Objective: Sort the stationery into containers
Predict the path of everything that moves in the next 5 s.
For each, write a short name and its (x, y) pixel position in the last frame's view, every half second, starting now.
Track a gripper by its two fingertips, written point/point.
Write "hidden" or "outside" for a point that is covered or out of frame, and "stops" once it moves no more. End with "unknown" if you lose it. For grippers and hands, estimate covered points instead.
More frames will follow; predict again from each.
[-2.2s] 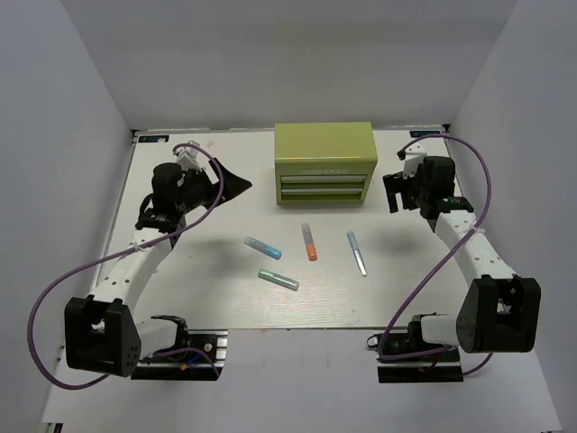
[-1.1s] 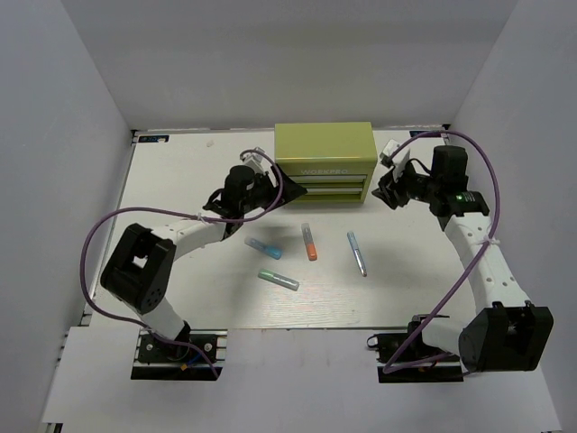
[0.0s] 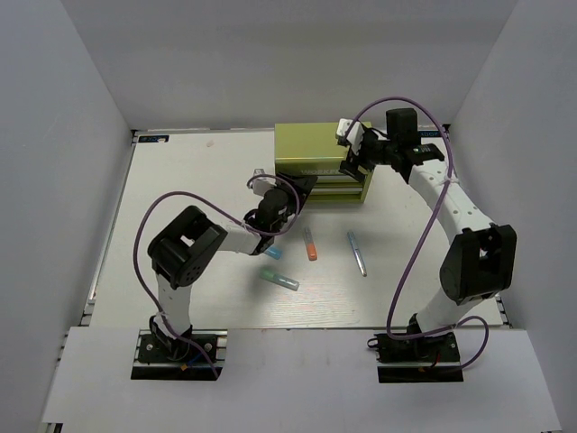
robot's left gripper: (308, 190)/(315, 177) (310, 187)/(315, 174) (313, 187)/(317, 175) (318, 181)/(319, 174) (319, 179)/(319, 173) (319, 173)/(320, 171) (320, 177)/(320, 175) (321, 179)/(321, 177) (322, 189)/(323, 187) (322, 200)/(323, 195) (314, 225)/(326, 210)
robot's right gripper: (339, 169)/(346, 144) (339, 164)/(346, 142) (341, 165)/(347, 144) (342, 165)/(347, 144) (343, 164)/(347, 145) (344, 162)/(348, 144) (344, 164)/(348, 147) (344, 164)/(348, 147) (344, 164)/(348, 147) (343, 166)/(350, 143) (350, 181)/(357, 155)

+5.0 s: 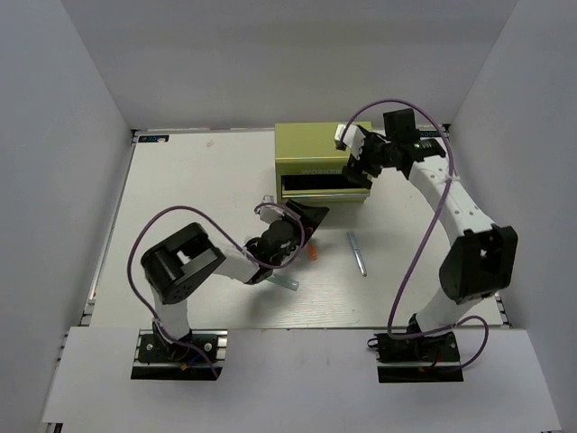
slim blue and silver pen: (357, 253) (357, 253) (357, 253) (357, 253) (353, 256) (343, 235) (334, 191) (332, 180) hidden hidden hidden
robot's left gripper: (316, 224)/(327, 209) (293, 225)/(315, 215) (259, 229)/(283, 218) (255, 196)/(281, 191) (229, 199)/(257, 191) (238, 241)/(260, 227) (241, 251)/(263, 236) (242, 252)/(262, 236) (242, 253)/(263, 237) (243, 253)/(264, 237) (258, 241)/(274, 231)
robot's right gripper: (348, 179)/(356, 153) (361, 228)/(370, 210) (352, 255)/(361, 244) (355, 256)/(367, 247) (354, 254)/(359, 251) (344, 242)/(345, 238) (336, 184)/(336, 180) (332, 184)/(333, 167) (326, 187)/(326, 187) (321, 201)/(321, 201) (323, 182)/(323, 182)

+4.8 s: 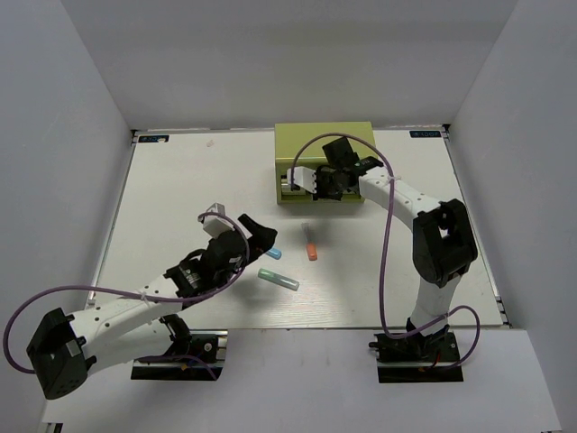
robot's left gripper: (253, 244)/(274, 231) (273, 229)/(283, 223) (297, 211)/(305, 200) (306, 199)/(312, 189) (309, 195)/(312, 187) (308, 191)/(311, 183) (311, 189)/(312, 183) (311, 187)/(312, 183) (312, 199)/(312, 195) (310, 210)/(312, 201) (306, 212)/(313, 194)
robot's right gripper: (320, 194)/(320, 194) (322, 184)/(322, 184) (318, 174)/(321, 145) (326, 168)/(330, 141) stops

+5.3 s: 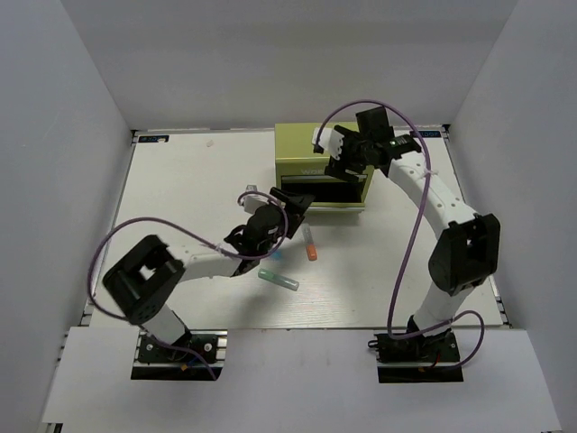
orange highlighter: (309, 242) (309, 242) (309, 242) (309, 242) (305, 248) hidden hidden hidden hidden hidden (323, 200)
blue highlighter: (262, 247) (262, 247) (262, 247) (262, 247) (262, 247) (262, 247) (262, 247) (262, 247) (266, 244) (274, 226) (295, 200)
robot's left gripper: (302, 214)/(312, 196) (257, 243)/(265, 236) (238, 252)/(254, 239) (238, 255)/(256, 240) (240, 256)/(262, 248) (249, 254)/(267, 246) (259, 251)/(276, 236) (258, 256)/(274, 240) (266, 247)/(274, 240) (267, 239)/(273, 235) (292, 201)/(297, 196)
robot's right gripper: (339, 175)/(345, 149) (331, 237)/(332, 234) (308, 250)/(318, 239) (304, 249)/(317, 241) (303, 253)/(309, 250) (308, 223)/(311, 216) (331, 195)/(333, 188) (328, 192)/(331, 177) (331, 201)/(335, 185) (333, 226)/(342, 200) (339, 228)/(346, 210)

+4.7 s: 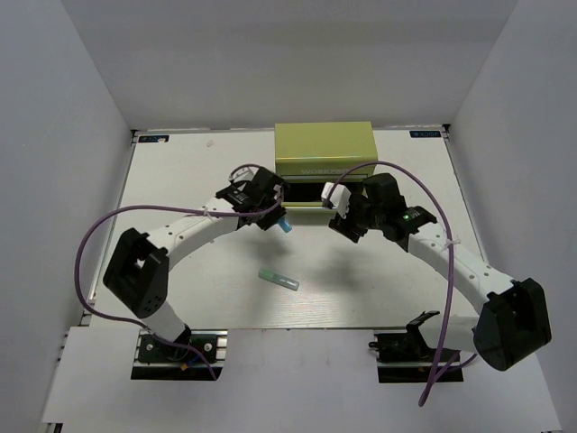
blue highlighter: (278, 216) (306, 190) (317, 187) (313, 194) (312, 197) (312, 197) (312, 197) (312, 197) (312, 197) (312, 197) hidden
green highlighter: (279, 279) (279, 279) (279, 279) (279, 279) (279, 279) (279, 279) (279, 279) (279, 279) (278, 277) (288, 258) hidden
robot's left gripper: (276, 221)/(281, 216) (304, 194)/(308, 189) (317, 191)/(320, 185) (317, 193)/(321, 180) (317, 200)/(320, 191) (275, 224)/(285, 211) (219, 259)/(235, 240) (201, 275)/(217, 254) (202, 274)/(218, 254) (206, 275)/(222, 255) (213, 269)/(229, 250)
robot's right gripper: (336, 229)/(343, 211) (342, 227)/(350, 210) (349, 227)/(359, 209) (351, 228)/(361, 210) (346, 241)/(354, 221) (333, 265)/(333, 246) (297, 288)/(297, 265) (275, 288)/(278, 268) (279, 281)/(282, 269) (292, 263)/(293, 256) (317, 203)/(319, 196)

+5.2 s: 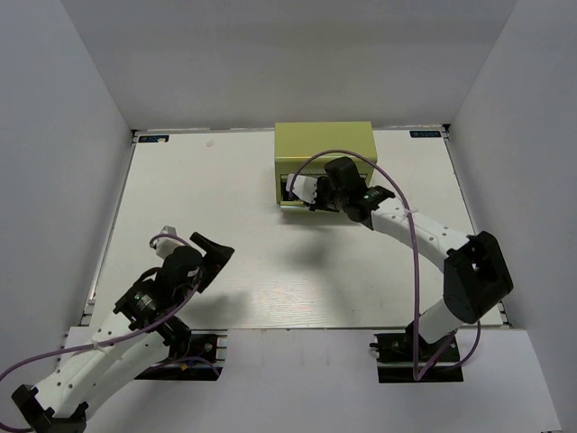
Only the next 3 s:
robot's left gripper: (215, 268)/(232, 249) (216, 268)/(232, 249) (218, 267)/(235, 249) (219, 266)/(236, 248) (220, 266)/(238, 248) (226, 260)/(245, 243) (246, 236)/(271, 230)
robot's right gripper: (320, 198)/(321, 191) (321, 193)/(322, 185) (319, 201)/(319, 201) (314, 220)/(314, 220) (323, 193)/(323, 193) (319, 206)/(320, 201) (329, 203)/(350, 183)

